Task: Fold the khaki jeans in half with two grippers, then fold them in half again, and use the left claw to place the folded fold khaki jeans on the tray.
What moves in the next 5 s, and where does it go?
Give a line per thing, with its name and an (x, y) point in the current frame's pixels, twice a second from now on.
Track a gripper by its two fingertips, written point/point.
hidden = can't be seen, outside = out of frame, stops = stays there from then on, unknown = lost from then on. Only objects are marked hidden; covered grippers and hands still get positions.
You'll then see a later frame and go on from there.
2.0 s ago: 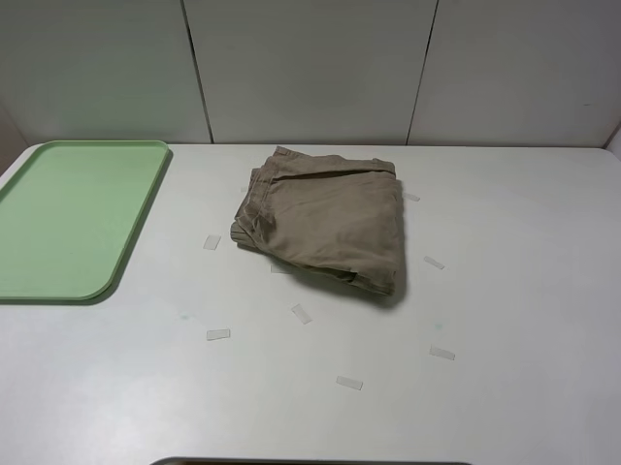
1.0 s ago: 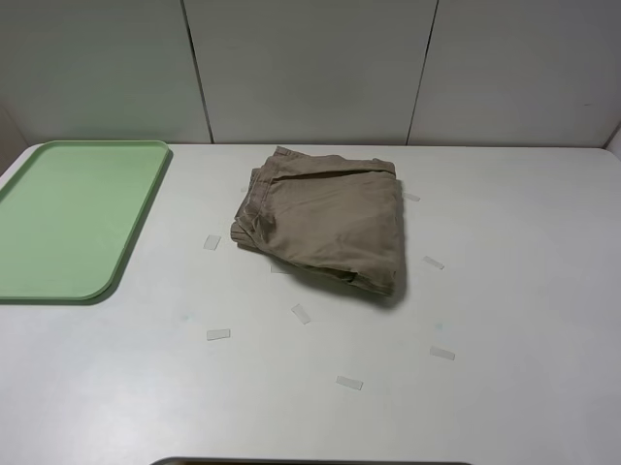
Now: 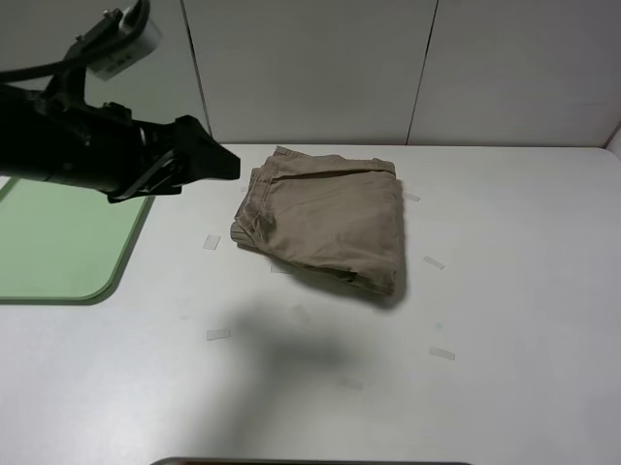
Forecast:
folded khaki jeans: (324, 219) (324, 219) (324, 219) (324, 219) (324, 219) (330, 219) (343, 220) (345, 223) (278, 226) (212, 230) (146, 233)
left gripper: (240, 168)/(181, 189) (249, 137)/(206, 167) (241, 162)/(202, 190) (249, 188)/(207, 203) (277, 201)/(236, 212) (295, 207)/(258, 218) (290, 217)/(277, 222) (288, 219)/(280, 223) (233, 213)/(226, 218) (179, 208)/(172, 213) (124, 202)/(117, 208)

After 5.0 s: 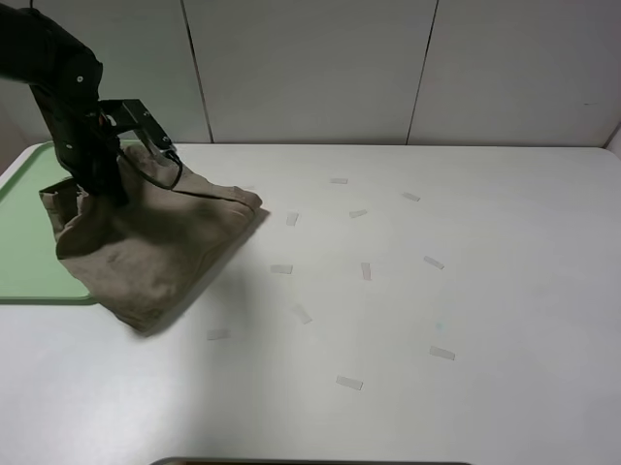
folded khaki jeans: (146, 233) (117, 212) (98, 208) (80, 208) (68, 208) (64, 209) (60, 211) stops
left gripper: (124, 202)/(117, 208) (97, 181)/(89, 188) (76, 181)/(69, 188) (58, 185)/(50, 192) (45, 189)/(37, 196) (39, 191)/(32, 198) (34, 193)/(26, 200) (27, 194)/(8, 199) (18, 150)/(0, 154) (23, 102)/(14, 107) (29, 73)/(26, 78)

